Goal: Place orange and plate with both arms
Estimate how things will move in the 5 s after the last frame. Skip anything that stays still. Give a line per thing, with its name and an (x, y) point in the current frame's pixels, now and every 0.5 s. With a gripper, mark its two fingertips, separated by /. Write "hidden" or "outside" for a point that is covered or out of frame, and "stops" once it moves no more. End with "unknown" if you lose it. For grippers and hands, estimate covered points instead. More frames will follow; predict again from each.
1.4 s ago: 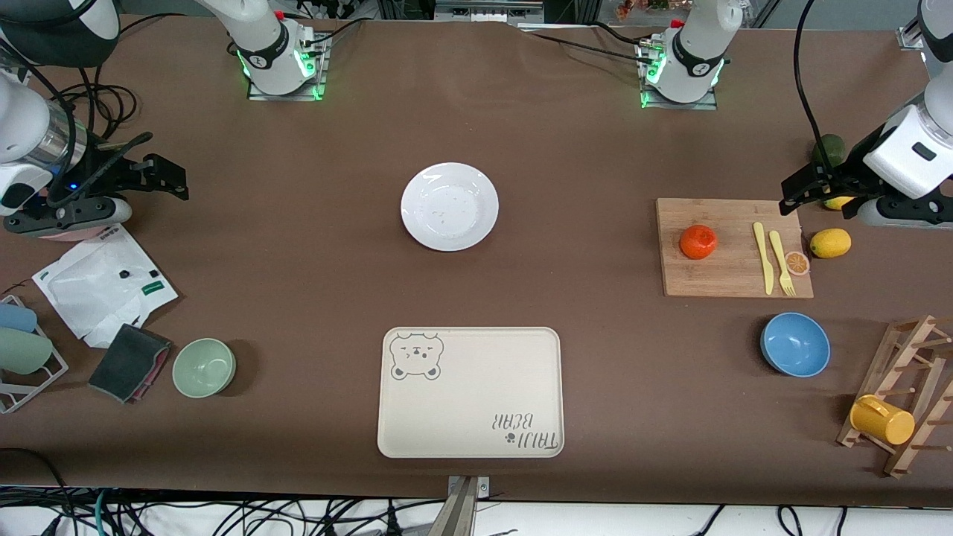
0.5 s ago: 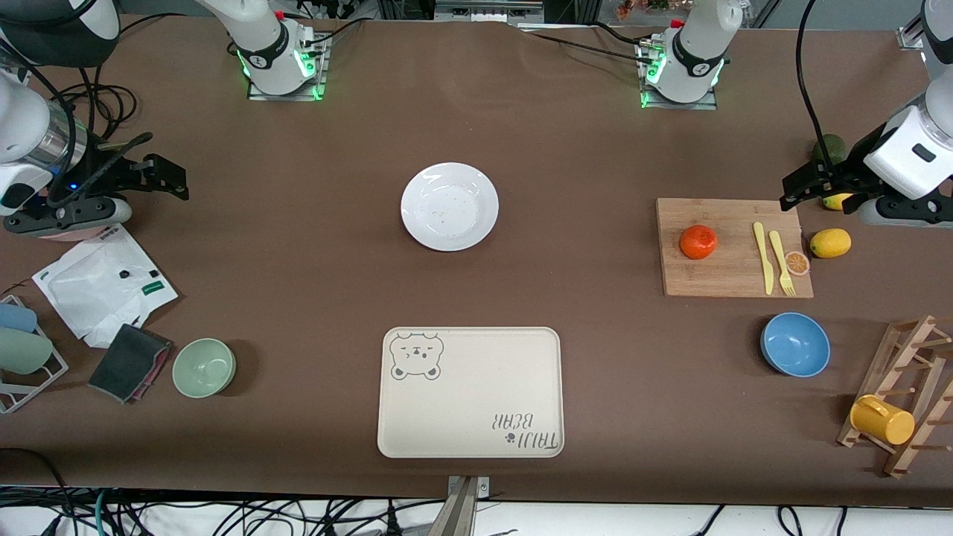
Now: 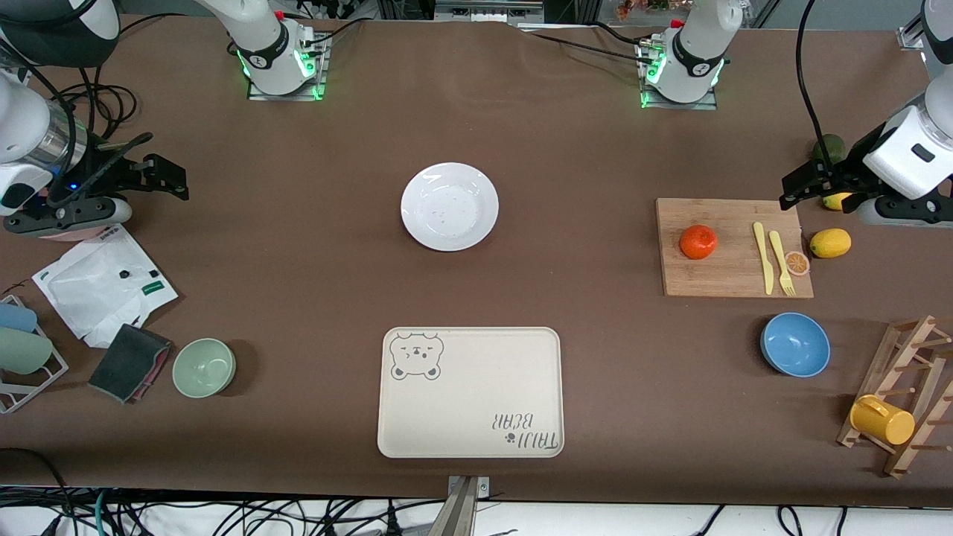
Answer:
robot's left gripper: (784, 204)/(841, 207) (783, 202)/(840, 205) (782, 201)/(839, 204) (762, 180)/(817, 184) (728, 210)/(777, 214) (707, 224)/(752, 228) (686, 235)/(727, 239) (684, 237)/(724, 241) (678, 240)/(717, 245) stops

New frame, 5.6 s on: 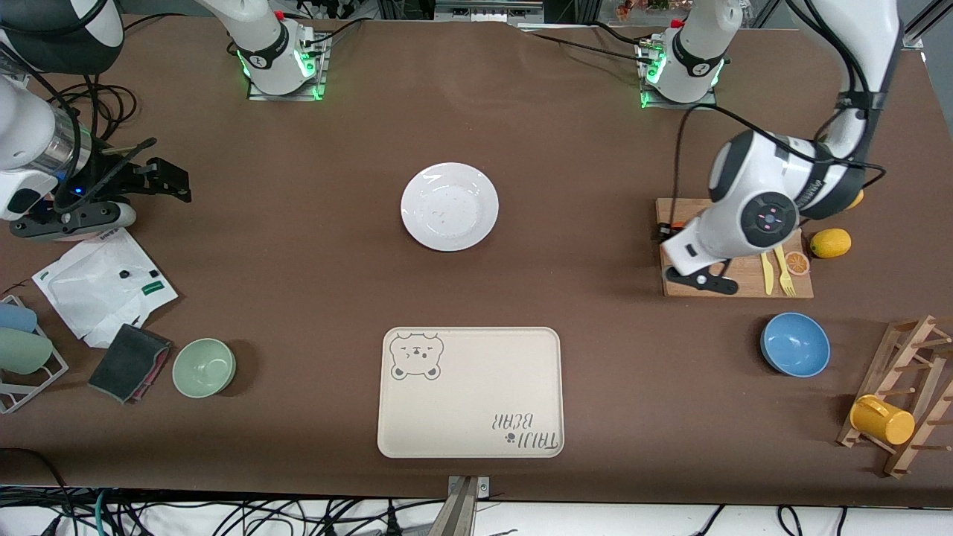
robot's left gripper: (664, 239)/(699, 247) (566, 221)/(602, 219) (507, 244)/(541, 236) (448, 203)/(481, 200) (434, 205)/(465, 202) (436, 215)/(474, 210) (495, 232)/(537, 221) (599, 250)/(648, 249) (732, 206)/(788, 205) (777, 170)/(838, 168) (772, 166)/(832, 165)
robot's right gripper: (132, 207)/(187, 198) (132, 207)/(187, 198) (157, 209)/(207, 198) (175, 212)/(223, 200) (180, 214)/(227, 203) (196, 217)/(241, 205) (236, 224)/(278, 210) (296, 226)/(330, 212) (332, 223)/(356, 207) (357, 227)/(376, 212) (387, 229)/(405, 215)

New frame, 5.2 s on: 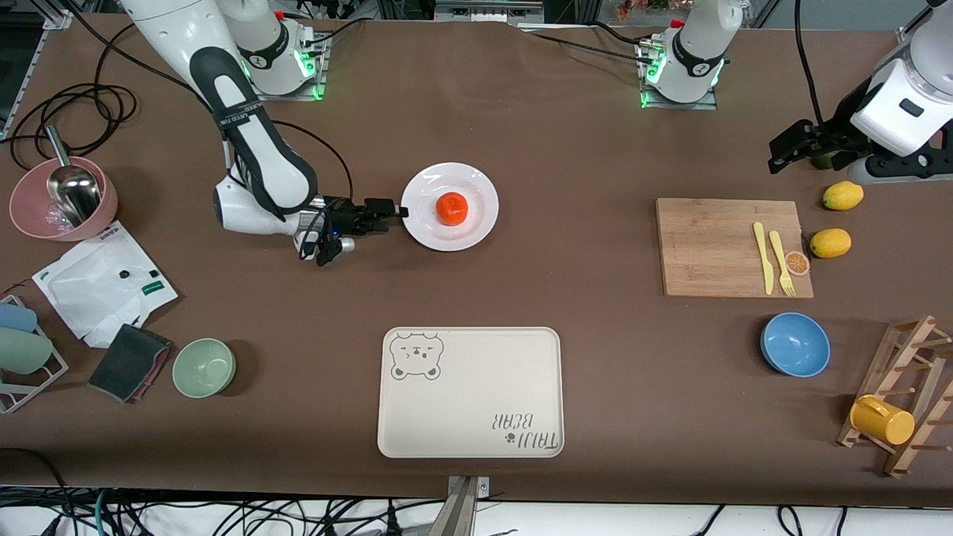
orange: (451, 208) (451, 208) (451, 208) (451, 208) (451, 208) (451, 208) (451, 208) (453, 208) (456, 209) (466, 230) (480, 285)
white plate: (450, 207) (450, 207) (450, 207) (450, 207) (450, 207) (450, 207) (450, 207) (451, 207) (453, 208) (463, 228) (477, 282)
robot's left gripper: (772, 168)/(831, 165) (763, 169)/(820, 166) (759, 171)/(815, 168) (752, 172)/(808, 171) (756, 173)/(812, 171) (759, 172)/(816, 170) stops
robot's right gripper: (389, 226)/(407, 212) (389, 207)/(407, 192) (391, 203)/(407, 190) (402, 201)/(418, 188) (404, 201)/(418, 190) (409, 201)/(421, 191) (413, 199)/(420, 194) (416, 198)/(419, 195) (417, 197)/(418, 196) (426, 210)/(426, 210) (447, 264)/(447, 263)

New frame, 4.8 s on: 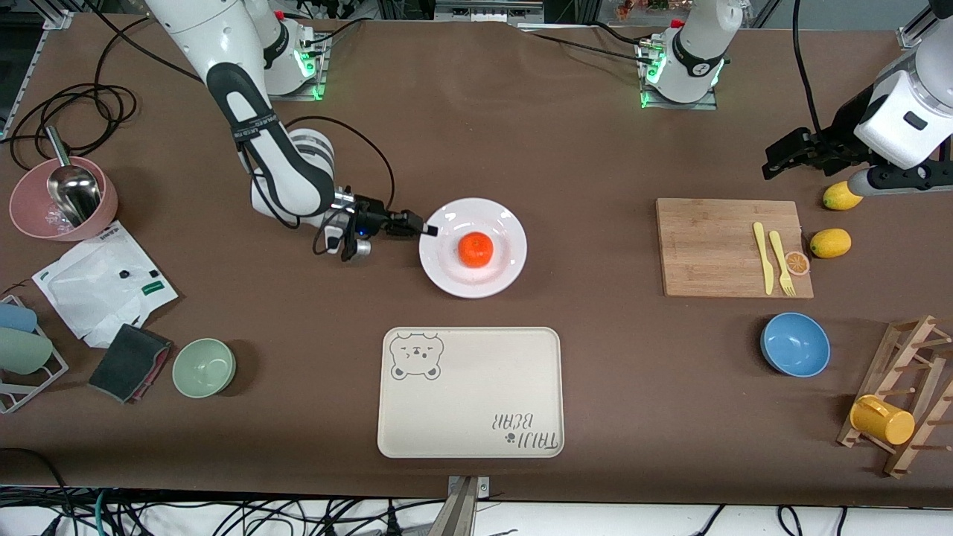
orange: (475, 250) (484, 319) (481, 346) (477, 372) (476, 392) stops
white plate: (472, 247) (482, 315) (479, 341) (476, 367) (474, 386) stops
robot's right gripper: (437, 232)/(438, 232) (447, 296)/(448, 296) (443, 341)/(444, 341) (440, 358)/(441, 358) (440, 359)/(443, 360) (435, 356)/(443, 359) (423, 338)/(436, 339) (386, 303)/(412, 299) (325, 259)/(356, 247) (237, 229)/(277, 210) (161, 212)/(212, 197)

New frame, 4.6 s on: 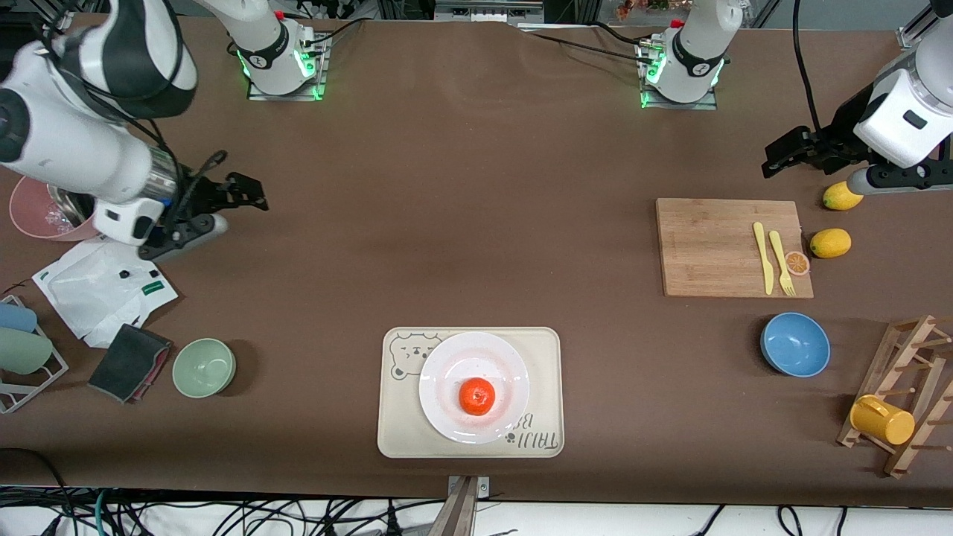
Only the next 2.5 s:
robot's right gripper: (221, 227)/(263, 207) (157, 206)/(209, 193) (144, 200)/(199, 188) stops

